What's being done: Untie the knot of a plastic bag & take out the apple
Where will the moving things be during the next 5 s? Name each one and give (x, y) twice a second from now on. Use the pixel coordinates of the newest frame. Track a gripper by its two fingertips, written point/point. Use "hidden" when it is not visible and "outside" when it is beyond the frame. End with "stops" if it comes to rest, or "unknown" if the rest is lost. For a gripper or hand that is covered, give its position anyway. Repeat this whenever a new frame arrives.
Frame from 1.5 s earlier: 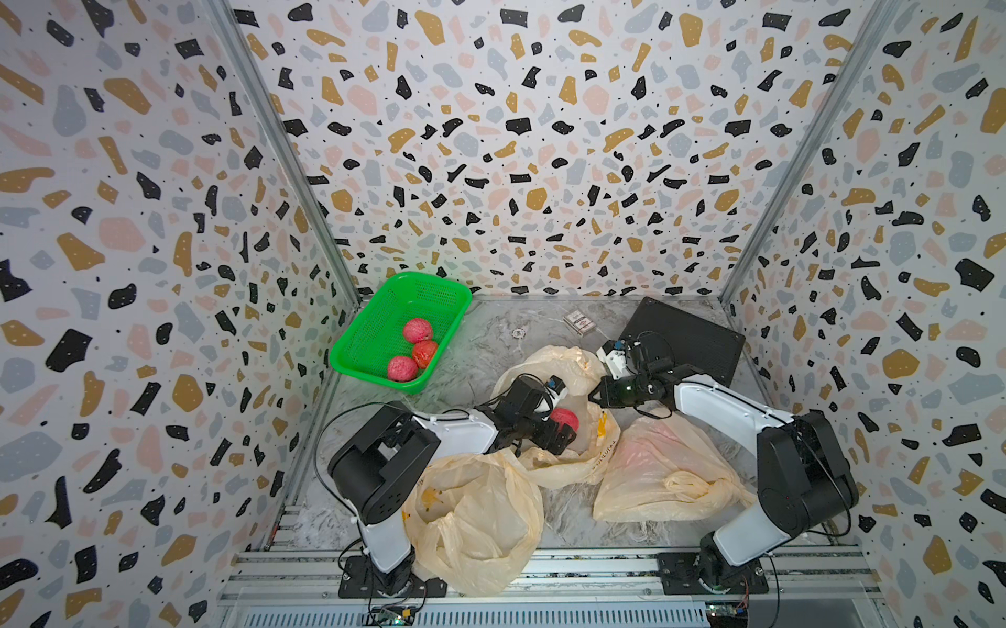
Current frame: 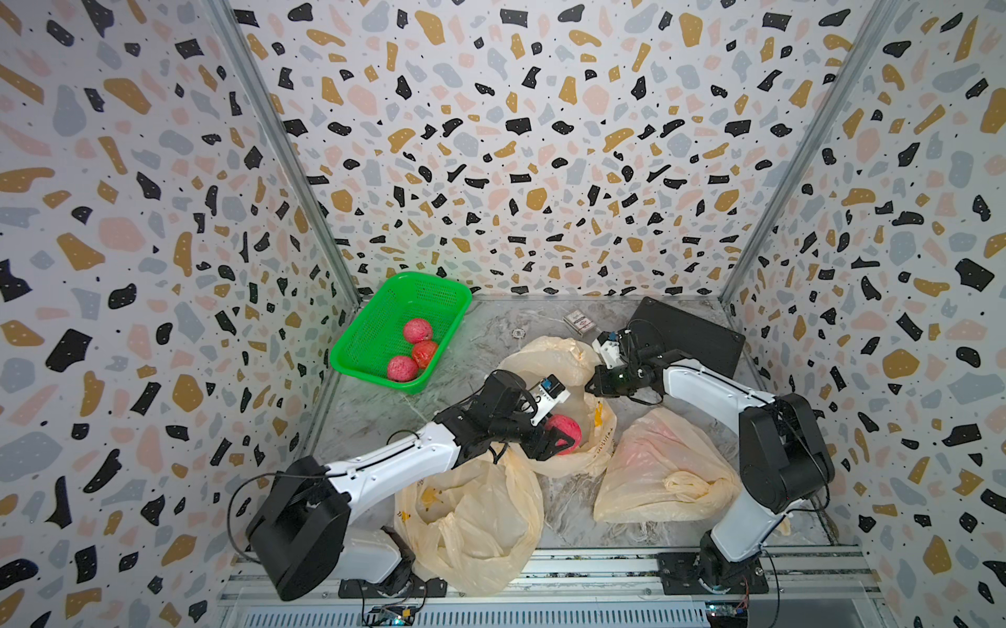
red apple: (564, 430) (506, 398) (449, 365) (401, 336) (395, 325) hidden (392, 321) stops
cream plastic bag: (556, 407) (554, 387) (551, 367) (549, 352) (549, 352) (549, 352) (549, 352) (546, 347) (542, 339) stops
cream plastic bag: (666, 471) (666, 471) (666, 471) (666, 471) (666, 471) (666, 471) (655, 462) (632, 445) (620, 441) (618, 440) (611, 438)
robot's left gripper: (555, 421)/(571, 440) (485, 334)/(509, 340) (418, 333)/(443, 326) (378, 340)/(408, 327) (377, 334)/(409, 322) (461, 306)/(497, 310) (513, 351)/(547, 362) (539, 383)/(571, 404) (562, 379)/(593, 404) (604, 382)/(632, 409) (612, 379)/(639, 407)
robot's right gripper: (587, 388)/(587, 388) (587, 346)/(587, 346) (567, 341)/(597, 342) (578, 343)/(607, 342) (603, 380)/(638, 378) (648, 422)/(691, 425) (665, 446)/(677, 449) (621, 403)/(621, 403) (616, 384)/(653, 388) (659, 432)/(689, 439) (658, 432)/(659, 433)

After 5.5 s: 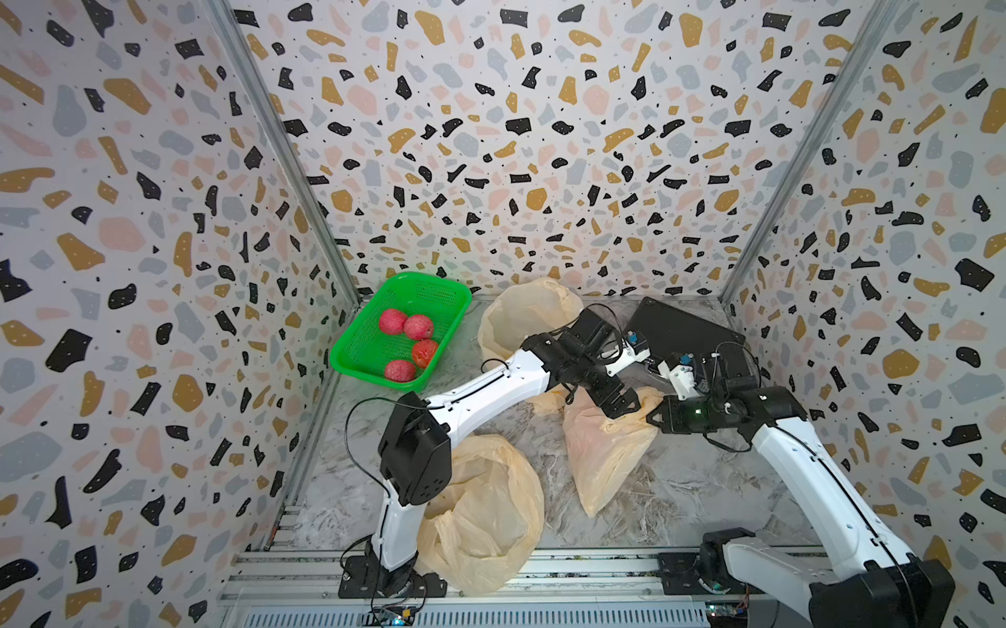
red apple: hidden hidden (574, 451) (560, 444) (552, 440) (552, 441) (553, 446) stops
cream plastic bag: (607, 441) (600, 446) (593, 427) (582, 422) (575, 418) (571, 418) (566, 416) (571, 421) (576, 426) stops
robot's left gripper: (617, 378)/(640, 410) (627, 394)/(627, 395) (564, 366)/(564, 366) (551, 362)/(552, 362) (554, 355)/(555, 355) (557, 362)/(557, 363) (560, 363)/(560, 363) (549, 360)/(549, 360) (536, 368)/(536, 368) (543, 370)/(568, 372) (529, 397)/(567, 391)
robot's right gripper: (648, 418)/(649, 418) (638, 421)/(638, 421) (649, 410)/(649, 410) (637, 421)/(654, 420) (614, 394)/(632, 387) (610, 395)/(627, 384) (613, 382)/(613, 382) (648, 388)/(648, 388) (648, 410)/(648, 410) (636, 411)/(636, 411) (639, 413)/(639, 413)

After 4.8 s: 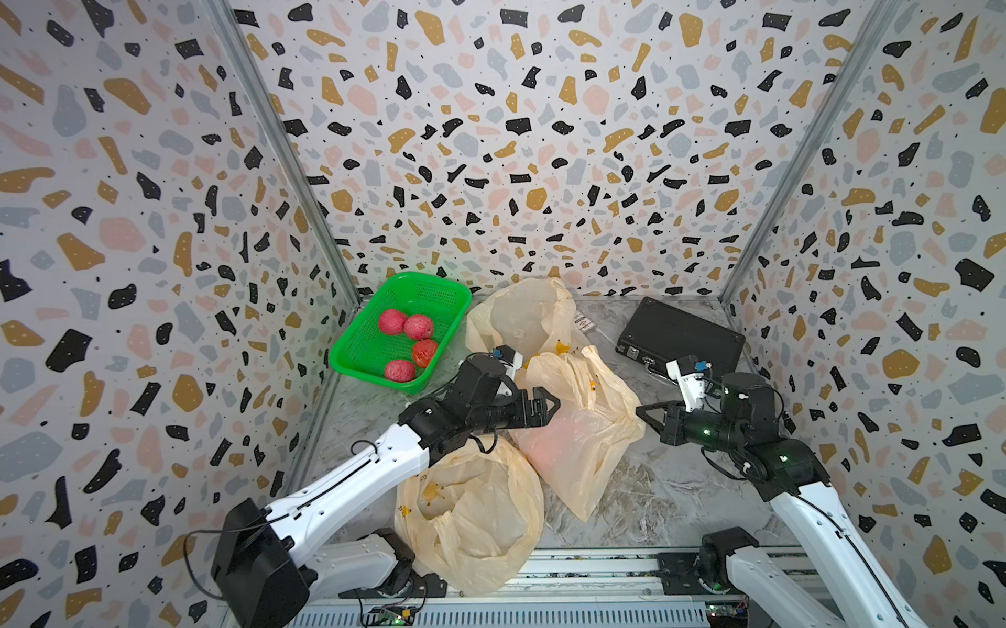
robot's left gripper: (523, 406)/(558, 403) (549, 387)/(586, 380) (562, 406)/(595, 401) (584, 390)/(584, 390) (571, 401)/(572, 401) (581, 386)/(581, 386) (575, 385)/(575, 385) (539, 394)/(539, 394) (507, 397)/(507, 397) (509, 389)/(509, 389) (512, 384)/(513, 384)
robot's right gripper: (639, 409)/(639, 409) (642, 413)/(642, 413) (643, 411)/(643, 411) (636, 429)/(651, 422) (636, 393)/(662, 392) (602, 401)/(622, 401) (620, 388)/(621, 388) (650, 383)/(650, 383) (667, 380)/(667, 380) (646, 354)/(671, 358) (578, 381)/(591, 379)

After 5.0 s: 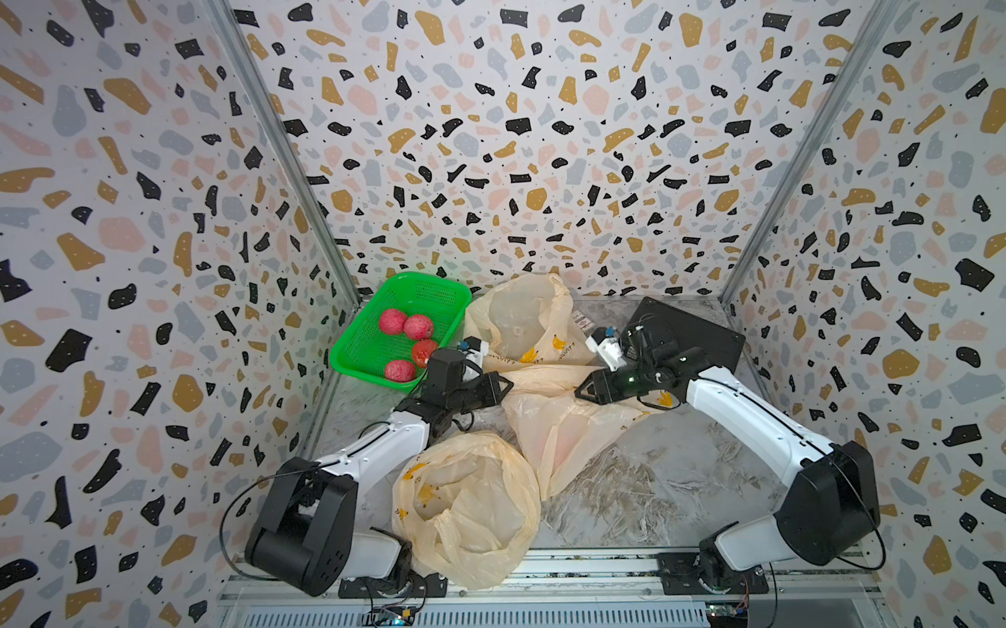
red apple: hidden hidden hidden hidden hidden hidden (579, 432) (583, 419) (582, 400) (588, 403) (587, 407)
cream plastic bag: (467, 507) (457, 504) (457, 502) (456, 501) (456, 501) (456, 501) (454, 500) (447, 495) (442, 490) stops
robot's left gripper: (512, 384)/(512, 384) (511, 376)/(511, 375) (514, 375)/(541, 371) (514, 403)/(551, 404) (539, 405)/(579, 399) (539, 422)/(572, 415) (543, 428)/(544, 428) (536, 431)/(537, 432) (499, 421)/(499, 421) (499, 428)/(505, 427) (503, 429)/(510, 428)
robot's right gripper: (577, 392)/(589, 389) (587, 474)/(596, 470) (578, 458)/(585, 456) (575, 452)/(579, 451) (577, 449)/(580, 448) (584, 442)/(587, 441) (581, 419)/(614, 400) (585, 399)/(608, 389) (637, 387)/(637, 387) (630, 395)/(655, 395) (602, 386)/(636, 379)

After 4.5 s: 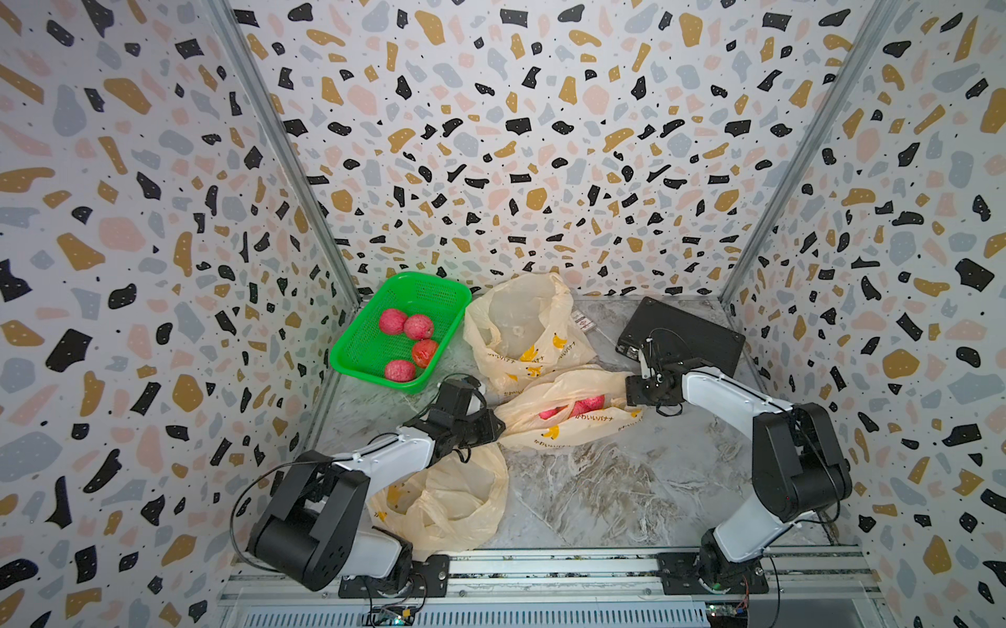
red apple: (553, 410) (555, 408) (556, 407) (558, 405) (566, 408) (574, 413) hidden hidden (573, 410) stops
robot's left gripper: (499, 428)/(505, 427) (503, 429)/(510, 428) (502, 422)/(509, 420) (494, 414)/(526, 407) (531, 403)/(567, 421) (556, 418)/(582, 440) (566, 419)/(576, 428) (562, 411)/(563, 412) (490, 418)/(491, 418) (473, 420)/(474, 419) (459, 413)/(494, 413)
robot's right gripper: (630, 395)/(655, 395) (602, 386)/(636, 379) (591, 465)/(599, 462) (582, 456)/(590, 454) (585, 459)/(596, 457) (582, 459)/(593, 457) (584, 461)/(593, 459) (592, 460)/(597, 460) (600, 459)/(604, 458) (613, 457)/(614, 457) (609, 456)/(620, 457)

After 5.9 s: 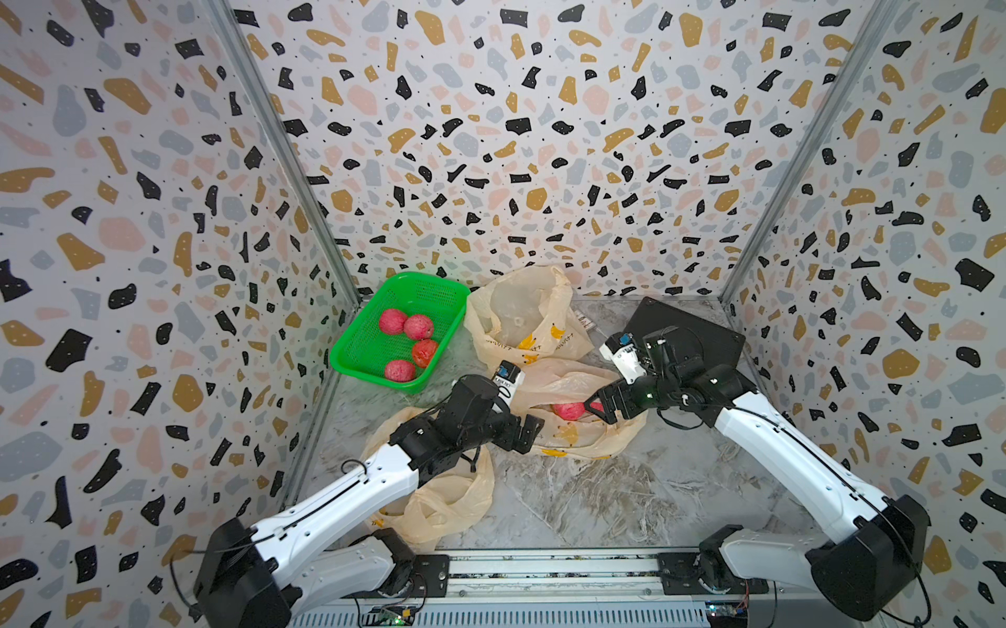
red apple: (567, 407) (567, 405) (569, 403) (571, 403) (572, 406) (571, 404) (563, 398) (501, 357) (421, 325) (399, 342) hidden
robot's left gripper: (504, 403)/(541, 421) (533, 407)/(566, 427) (544, 407)/(575, 428) (547, 402)/(578, 421) (553, 398)/(583, 415) (557, 403)/(580, 417) (563, 401)/(585, 418) (488, 345)/(516, 353) (399, 331)/(426, 324) (390, 347)/(415, 339) (384, 353)/(419, 340)
robot's right gripper: (586, 404)/(614, 390) (576, 396)/(603, 371) (579, 371)/(583, 368) (580, 387)/(580, 387) (578, 392)/(578, 392) (583, 389)/(583, 389) (586, 387)/(586, 387) (591, 402)/(591, 402) stops

